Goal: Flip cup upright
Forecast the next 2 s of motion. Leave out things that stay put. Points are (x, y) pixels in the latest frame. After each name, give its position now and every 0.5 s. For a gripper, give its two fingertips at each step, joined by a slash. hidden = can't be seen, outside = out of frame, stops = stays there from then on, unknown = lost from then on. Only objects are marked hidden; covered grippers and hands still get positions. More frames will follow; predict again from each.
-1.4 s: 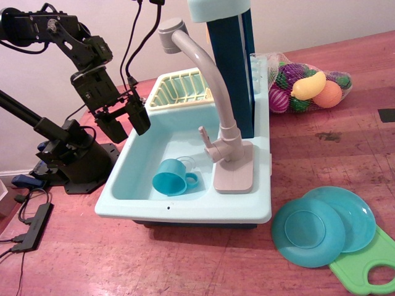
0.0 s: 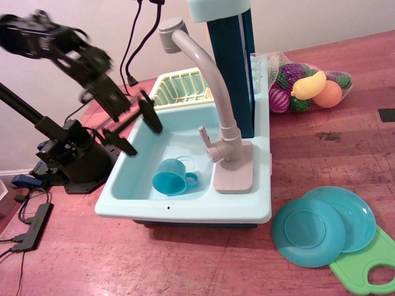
blue plastic cup: (172, 178) (172, 178) (172, 178) (172, 175) (176, 159)
black robot gripper: (133, 155)/(159, 132) (144, 165)/(167, 146) (143, 183)/(168, 164) (139, 197)/(168, 179) (139, 192)/(158, 167)

